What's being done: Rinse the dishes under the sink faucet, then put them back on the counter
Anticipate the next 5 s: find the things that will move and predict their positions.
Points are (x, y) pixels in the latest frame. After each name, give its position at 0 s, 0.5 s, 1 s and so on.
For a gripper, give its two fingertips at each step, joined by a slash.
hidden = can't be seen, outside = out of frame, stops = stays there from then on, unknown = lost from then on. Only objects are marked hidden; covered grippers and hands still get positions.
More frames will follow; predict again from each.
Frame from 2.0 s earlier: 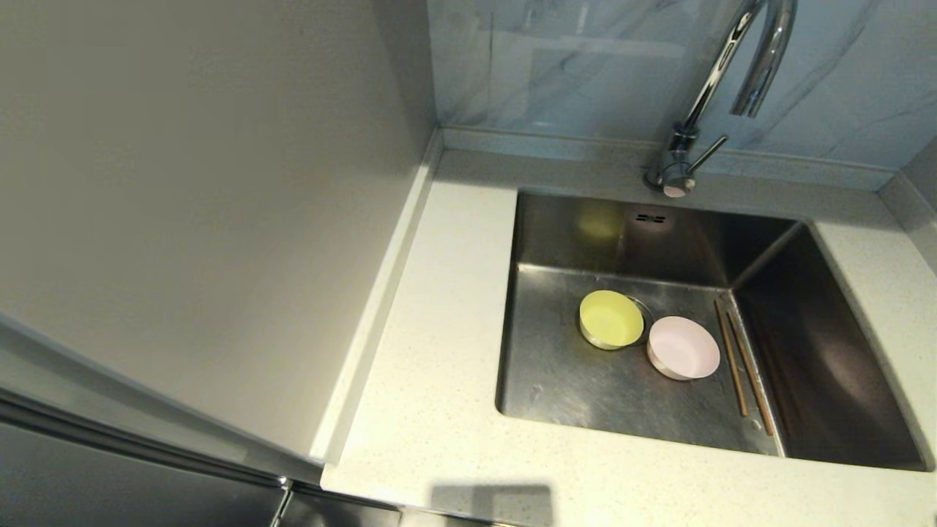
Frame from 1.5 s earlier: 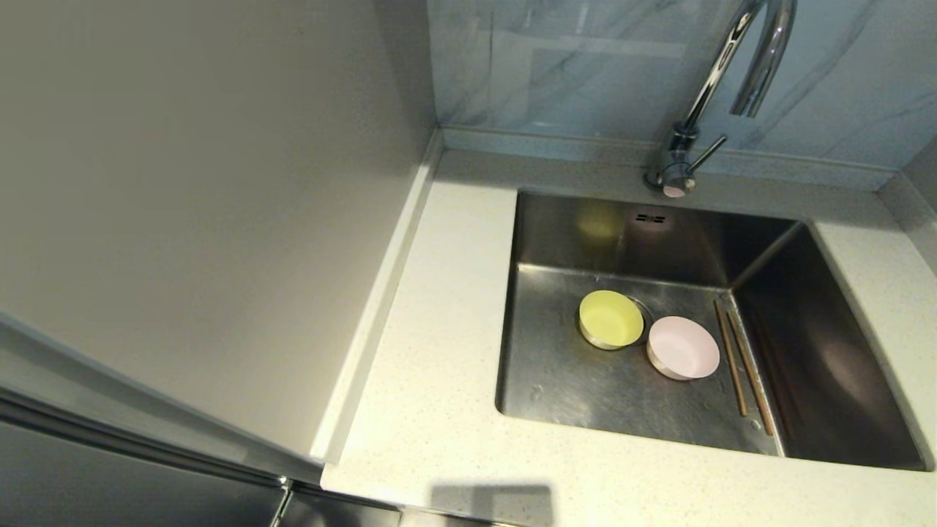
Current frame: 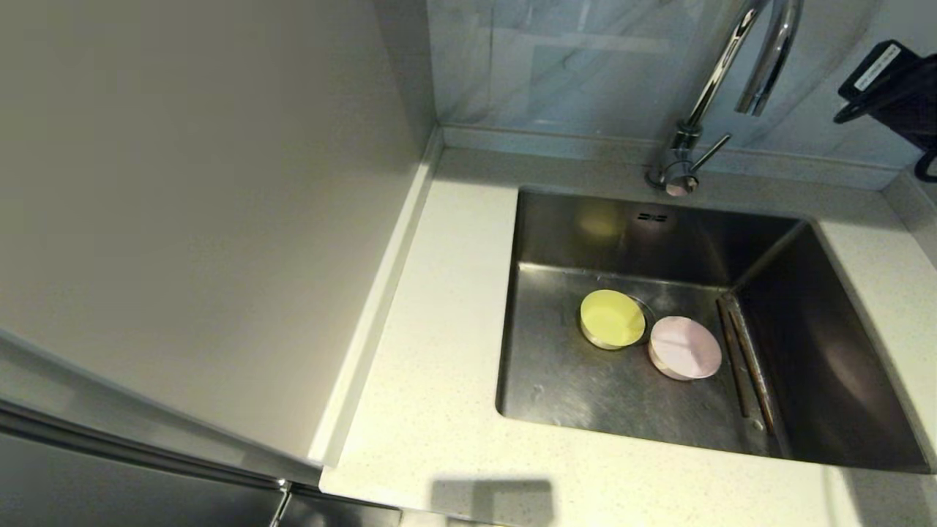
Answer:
robot's right gripper: (854, 108)/(856, 109) (823, 152)/(824, 154) (807, 168)/(807, 170) (779, 144)/(779, 145) (759, 131)/(758, 132) (721, 132)/(720, 134) (702, 140)/(702, 142) (727, 136)/(727, 137) (794, 131)/(794, 133) (871, 196)/(872, 197) outside

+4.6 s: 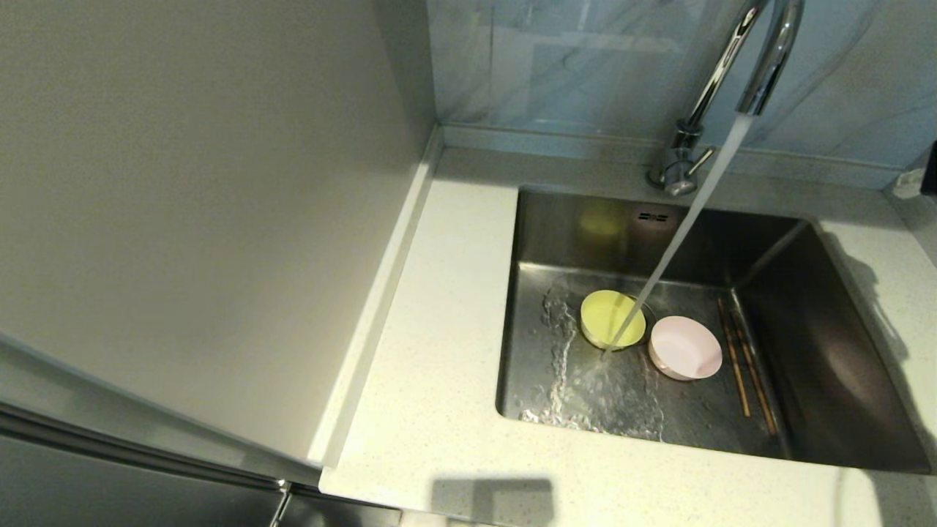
robot's right gripper: (901, 191)/(903, 191) outside outside outside outside outside outside stops

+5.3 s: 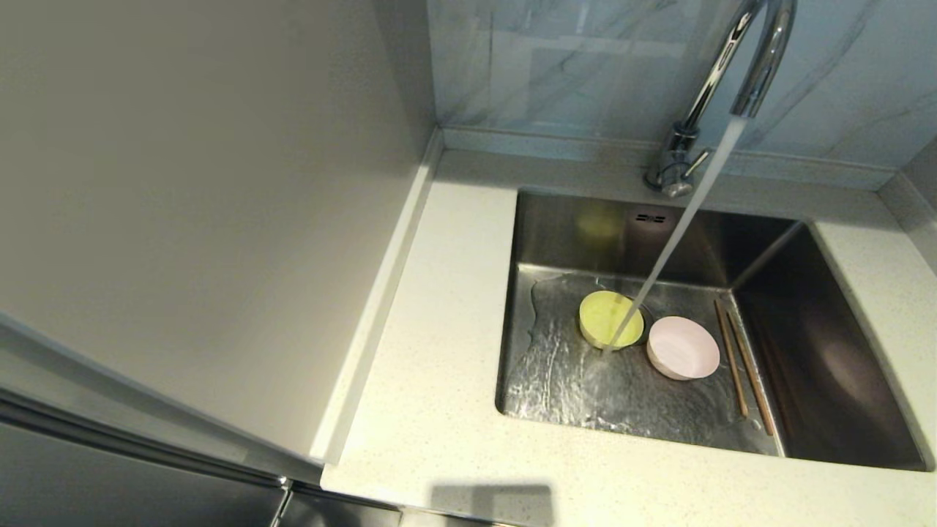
robot's right gripper: outside outside outside outside (921, 243)/(923, 244) (907, 241)/(908, 242) (842, 256)/(842, 257) (801, 214)/(800, 216) (745, 208)/(744, 210) (721, 183)/(721, 184) (696, 177)/(696, 179)

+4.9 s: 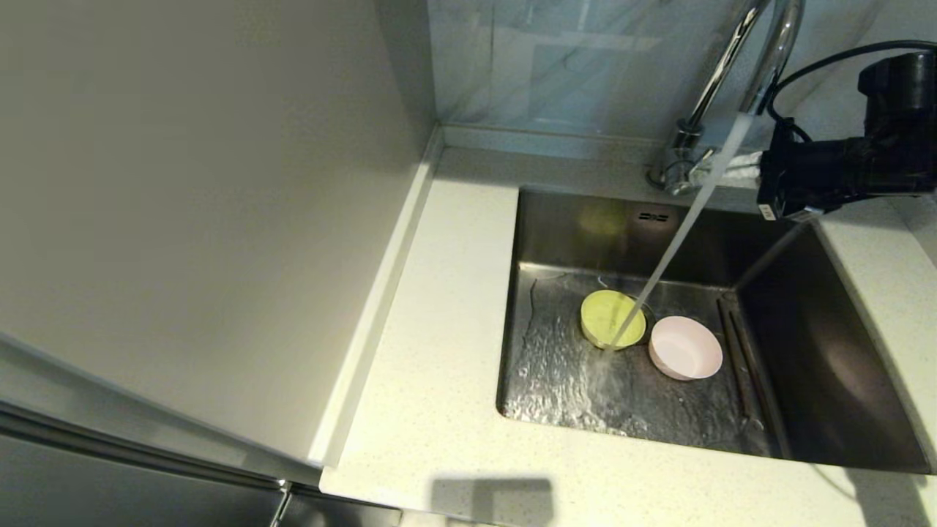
robot's right gripper: (698, 181)/(698, 182) (692, 166)/(691, 167) (706, 135)/(706, 136) (721, 121)/(720, 123) (726, 141)/(726, 143) (716, 184)/(716, 186) (703, 178)/(703, 180) (696, 169)/(696, 171) (699, 155)/(698, 157) (705, 130)/(704, 131) (731, 122)/(730, 124)

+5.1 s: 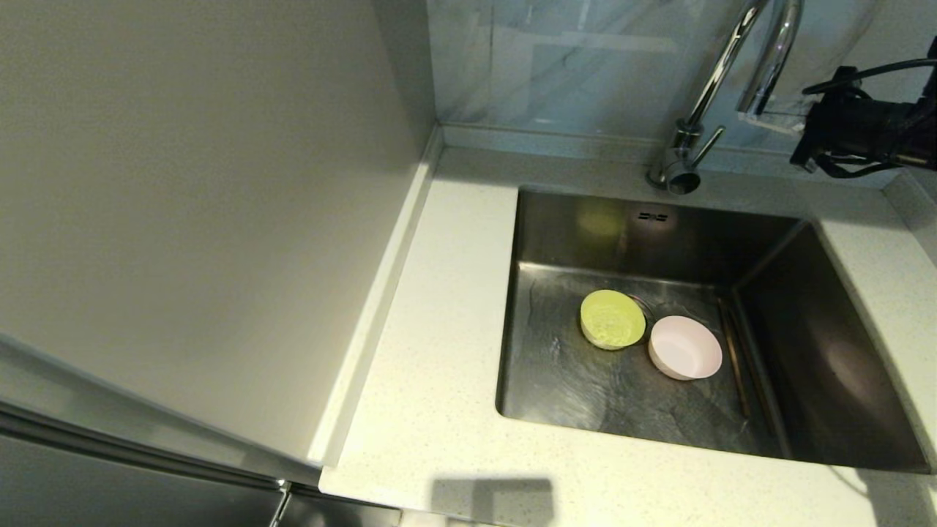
robot's right gripper: (746, 118)/(745, 120) (812, 143)/(811, 145) (900, 242)/(901, 244) outside outside outside outside outside stops

